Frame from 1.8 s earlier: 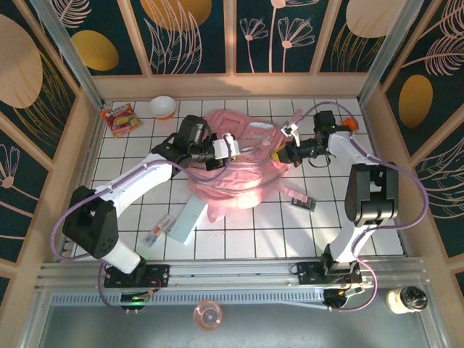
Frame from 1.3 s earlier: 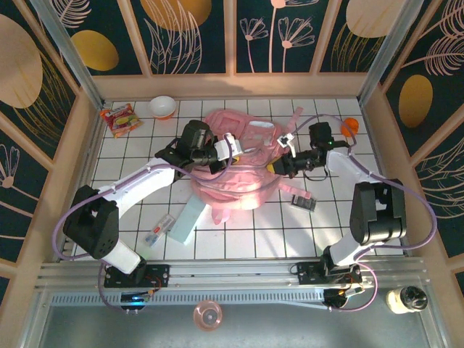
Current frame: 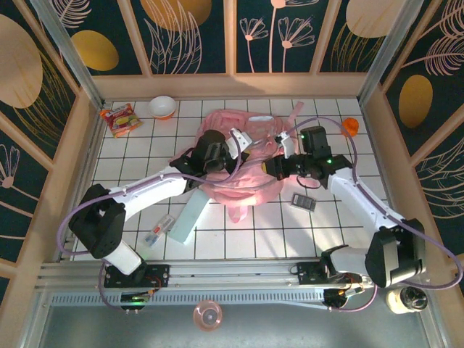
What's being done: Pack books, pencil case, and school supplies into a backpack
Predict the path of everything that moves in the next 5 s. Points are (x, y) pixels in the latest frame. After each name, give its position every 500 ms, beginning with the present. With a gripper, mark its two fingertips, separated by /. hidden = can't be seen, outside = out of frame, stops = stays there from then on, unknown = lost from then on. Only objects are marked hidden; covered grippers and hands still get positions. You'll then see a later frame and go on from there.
robot's left gripper: (247, 149)/(247, 149) (250, 156)/(250, 156) (254, 142)/(254, 142) (258, 140)/(258, 140) (257, 140)/(258, 140) (250, 135)/(250, 135) (253, 149)/(253, 149) (251, 152)/(251, 152) (244, 148)/(249, 154) (222, 177)/(233, 178) (234, 187)/(244, 187)
robot's right gripper: (263, 167)/(263, 167) (273, 163)/(273, 163) (270, 154)/(270, 154) (265, 159)/(265, 159) (262, 161)/(262, 161) (274, 157)/(282, 159) (268, 147)/(275, 156) (267, 147)/(273, 158) (265, 153)/(265, 153) (262, 156)/(262, 156) (257, 155)/(257, 155)

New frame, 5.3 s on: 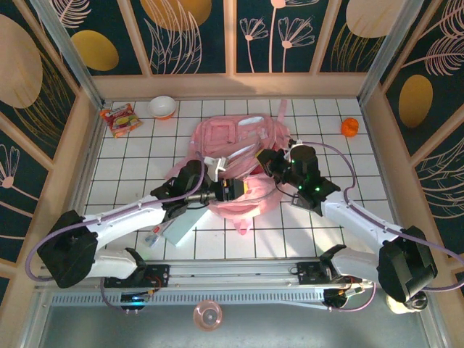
pink backpack: (241, 166) (241, 167) (241, 166) (241, 166) (244, 166) (246, 166) (247, 166) (248, 166) (249, 167) (253, 168) (256, 170)
robot's left gripper: (238, 186)/(246, 186) (242, 181)/(248, 181) (245, 183)/(249, 183) (240, 183)/(240, 183) (228, 187)/(228, 187) (231, 191)/(233, 191) (219, 184)/(219, 184) (228, 185)/(228, 185) (223, 180)/(223, 180) (202, 162)/(202, 162) (199, 153)/(203, 153)
robot's right gripper: (257, 155)/(257, 156) (256, 155)/(256, 156) (256, 156)/(257, 157) (258, 156)/(258, 157) (263, 153)/(264, 153) (261, 153)/(262, 153) (268, 150)/(268, 150) (248, 157)/(253, 164) (250, 156)/(250, 157) (257, 141)/(258, 141) (260, 137)/(260, 137)

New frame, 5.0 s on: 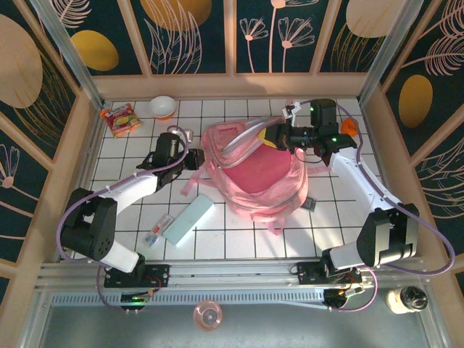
robot's left gripper: (199, 154)/(203, 153) (204, 160)/(215, 173) (209, 165)/(216, 179) (215, 163)/(217, 168) (212, 162)/(212, 162) (210, 160)/(216, 172) (212, 163)/(218, 176) (211, 165)/(217, 179) (215, 166)/(218, 172) (215, 164)/(215, 165) (212, 149)/(212, 149)
robot's right gripper: (260, 137)/(260, 137) (260, 136)/(260, 136) (259, 136)/(259, 137) (257, 136)/(258, 136) (257, 133)/(257, 133) (257, 132)/(257, 133) (257, 133)/(257, 133) (257, 134)/(257, 134) (256, 134)/(257, 134) (256, 134)/(257, 134) (258, 126)/(259, 127)

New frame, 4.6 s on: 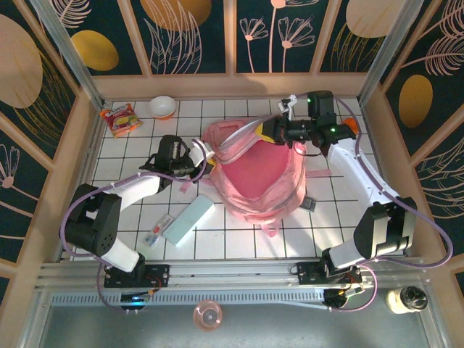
pink backpack: (255, 169) (256, 167) (258, 162) (261, 154) stops
robot's left gripper: (214, 162)/(214, 163) (212, 146)/(212, 146) (192, 136)/(204, 141) (170, 144)/(188, 143) (170, 159)/(189, 154) (170, 177)/(188, 168) (172, 197)/(188, 186) (171, 204)/(186, 190) (170, 214)/(185, 200) (164, 168)/(186, 169) (184, 189)/(200, 207)
robot's right gripper: (257, 132)/(257, 133) (260, 125)/(260, 126) (262, 124)/(262, 124) (264, 130)/(264, 130) (270, 144)/(282, 150) (285, 163)/(299, 170) (278, 177)/(292, 183) (271, 183)/(286, 189) (271, 186)/(286, 193) (270, 182)/(284, 189) (269, 179)/(283, 185)

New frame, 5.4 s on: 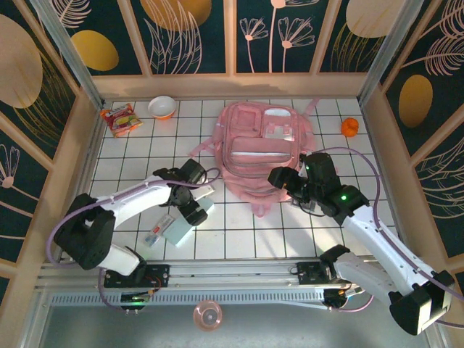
light blue pencil case: (188, 220) (196, 219) (197, 217) (201, 213) (221, 190) (233, 167) (233, 157) (242, 151) (278, 146) (313, 150) (318, 153)
robot's left gripper: (184, 197)/(199, 217) (194, 198)/(208, 215) (199, 200)/(208, 210) (209, 202)/(212, 205) (220, 184)/(224, 186) (226, 156)/(227, 153) (223, 147)/(223, 143) (223, 148)/(222, 142) (220, 144)/(227, 134) (229, 143)/(244, 160) (256, 156)/(262, 179)
robot's right gripper: (270, 178)/(283, 185) (270, 178)/(284, 184) (270, 178)/(284, 184) (270, 177)/(284, 184) (269, 175)/(282, 181) (270, 172)/(276, 179) (247, 174)/(250, 181) (246, 171)/(247, 174) (286, 159)/(287, 162) (318, 161)/(319, 165) (323, 164)/(324, 168)

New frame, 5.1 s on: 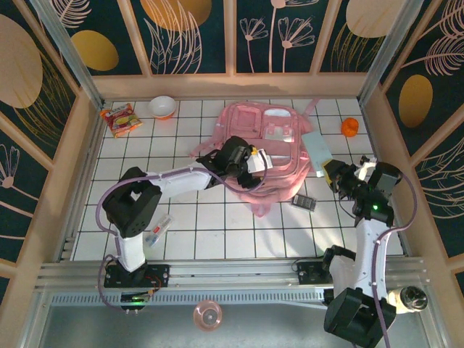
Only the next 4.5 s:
light blue pencil case: (318, 154) (318, 158) (292, 160) (274, 153) (257, 144) (246, 138) (247, 146) hidden hidden hidden
robot's left gripper: (257, 155)/(263, 177) (262, 157)/(262, 157) (260, 131)/(261, 131) (265, 125)/(265, 125) (268, 124)/(268, 124) (266, 121)/(267, 121) (251, 111)/(252, 112) (210, 133)/(224, 142) (172, 202)/(181, 220) (157, 215)/(169, 234)
robot's right gripper: (323, 165)/(324, 169) (322, 169)/(324, 173) (304, 173)/(306, 176) (278, 168)/(280, 172) (258, 150)/(259, 154) (250, 145)/(253, 155) (266, 160)/(273, 171) (281, 156)/(291, 164) (275, 154)/(287, 161) (275, 155)/(286, 162)

